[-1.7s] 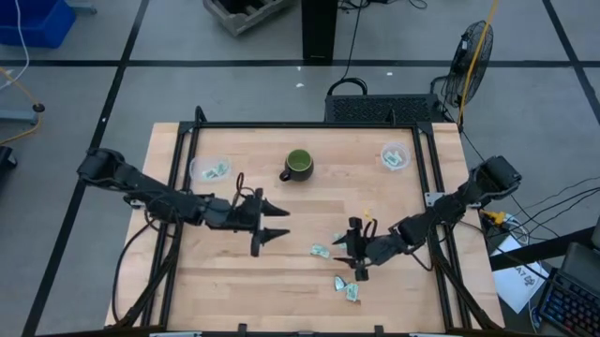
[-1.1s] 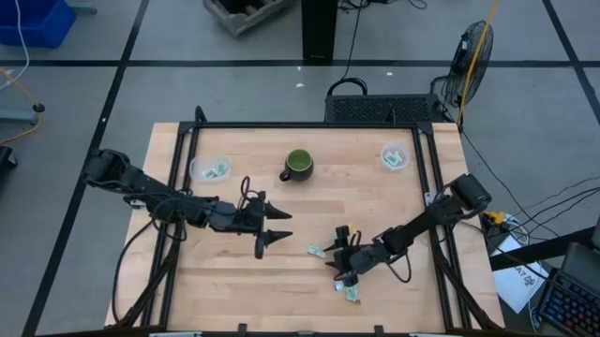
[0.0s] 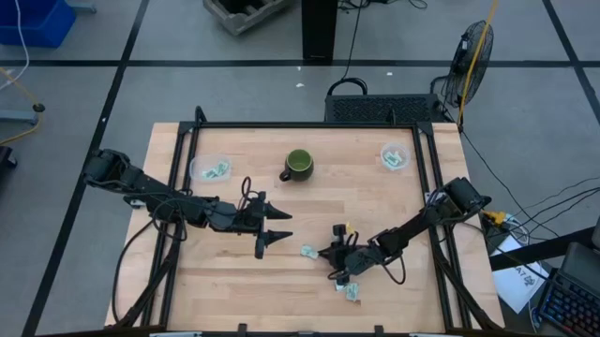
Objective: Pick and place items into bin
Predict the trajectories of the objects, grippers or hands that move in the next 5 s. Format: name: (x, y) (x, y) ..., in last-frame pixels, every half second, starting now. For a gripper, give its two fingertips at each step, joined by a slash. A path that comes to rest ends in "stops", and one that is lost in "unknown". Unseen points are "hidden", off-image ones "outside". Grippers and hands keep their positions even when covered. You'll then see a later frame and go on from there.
teal wrapped candy: (309, 252) (310, 260) (310, 266) (308, 267) (309, 268) (310, 268) (309, 268) (308, 266) (324, 223) (356, 174) (385, 149)
robot's right gripper: (318, 253)/(318, 252) (320, 261)/(320, 259) (318, 269)/(316, 256) (316, 272)/(315, 263) (312, 275)/(311, 274) (310, 280)/(307, 266) (311, 273)/(309, 263) (309, 269)/(308, 268) (319, 226)/(320, 225) (366, 162)/(367, 162) (387, 151)/(388, 151)

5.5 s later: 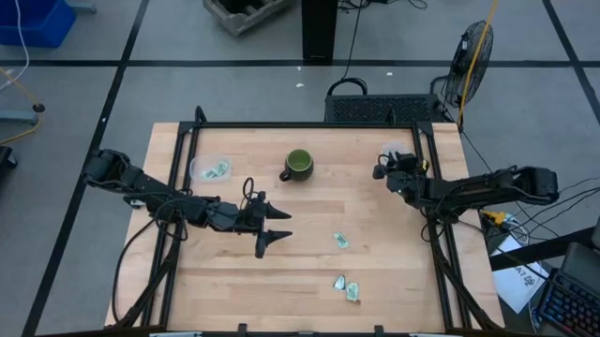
robot's left gripper: (292, 217)/(293, 232) (292, 209)/(295, 224) (319, 202)/(322, 215) (324, 187)/(327, 199) (335, 204)/(337, 217) (335, 210)/(337, 224) (331, 216)/(330, 230) (337, 229)/(336, 244) (344, 231)/(343, 246) (340, 230)/(339, 244) (338, 234)/(337, 240)
robot's right gripper: (389, 152)/(394, 152) (359, 161)/(366, 156) (355, 201)/(356, 191) (369, 240)/(366, 228) (367, 239)/(365, 226) (365, 240)/(363, 228) (355, 224)/(357, 213) stops

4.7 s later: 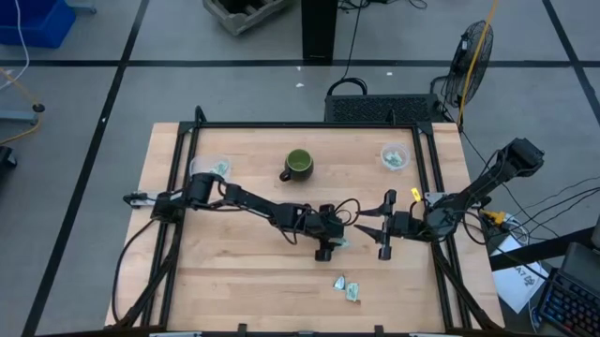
teal wrapped candy: (340, 242) (337, 235) (323, 223) (289, 199) (237, 162) hidden hidden hidden (217, 168) stops
robot's left gripper: (339, 231)/(338, 244) (335, 231)/(335, 234) (325, 221)/(325, 222) (290, 199)/(291, 201) (231, 156)/(233, 157) (212, 158)/(214, 159) (211, 160)/(218, 162) (250, 164)/(257, 171) (260, 189)/(259, 200) (269, 201)/(269, 212) (269, 201)/(269, 212)
robot's right gripper: (355, 224)/(357, 213) (355, 225)/(356, 214) (355, 225)/(356, 214) (356, 228)/(357, 217) (357, 226)/(358, 215) (357, 226)/(358, 215) (357, 226)/(358, 215) (348, 251)/(346, 240) (343, 274)/(340, 264) (342, 282)/(339, 273) (335, 286)/(333, 277)

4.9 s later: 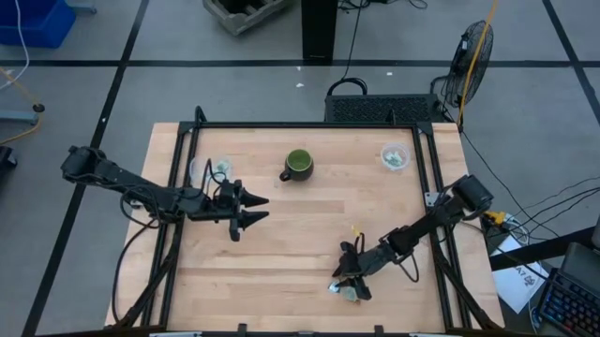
teal wrapped candy: (336, 285) (328, 278) (344, 205) (380, 156) hidden hidden hidden (391, 157) stops
robot's left gripper: (269, 201)/(269, 212) (269, 201)/(269, 213) (269, 201)/(270, 213) (277, 204)/(278, 215) (296, 217)/(297, 228) (319, 235)/(319, 246) (329, 270)/(324, 283) (345, 278)/(339, 291) (353, 294)/(345, 306) (357, 288)/(350, 300) (354, 288)/(353, 289)
robot's right gripper: (336, 286)/(333, 277) (330, 278)/(330, 277) (340, 205)/(340, 205) (385, 151)/(385, 151) (394, 152)/(395, 152) (371, 158)/(378, 154) (350, 186)/(354, 179) (349, 193)/(352, 186) (349, 192)/(352, 186) (350, 194)/(353, 188) (352, 197)/(356, 191)

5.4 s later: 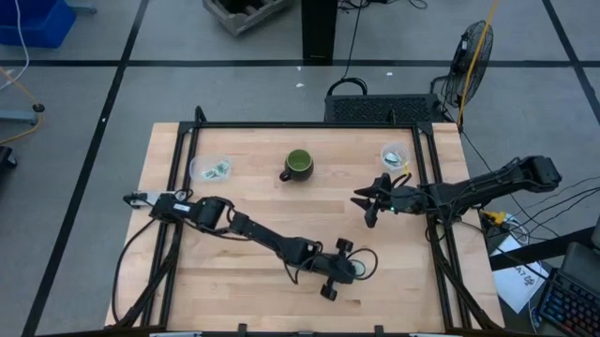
teal wrapped candy: (358, 270) (323, 240) (287, 210) (233, 172) hidden hidden (211, 173) stops
robot's left gripper: (355, 273)/(355, 274) (342, 259)/(342, 259) (302, 223)/(302, 223) (238, 171)/(238, 171) (217, 157)/(218, 157) (222, 163)/(225, 164) (243, 211)/(241, 214) (224, 223)/(221, 227) (218, 223)/(216, 226) (232, 213)/(231, 217) (237, 207)/(236, 211)
robot's right gripper: (351, 198)/(354, 192) (351, 208)/(353, 201) (352, 216)/(354, 209) (352, 216)/(353, 208) (351, 215)/(352, 208) (351, 216)/(352, 208) (355, 227)/(355, 219) (382, 227)/(378, 218) (386, 228)/(383, 219) (377, 213)/(376, 204) (375, 208)/(374, 200)

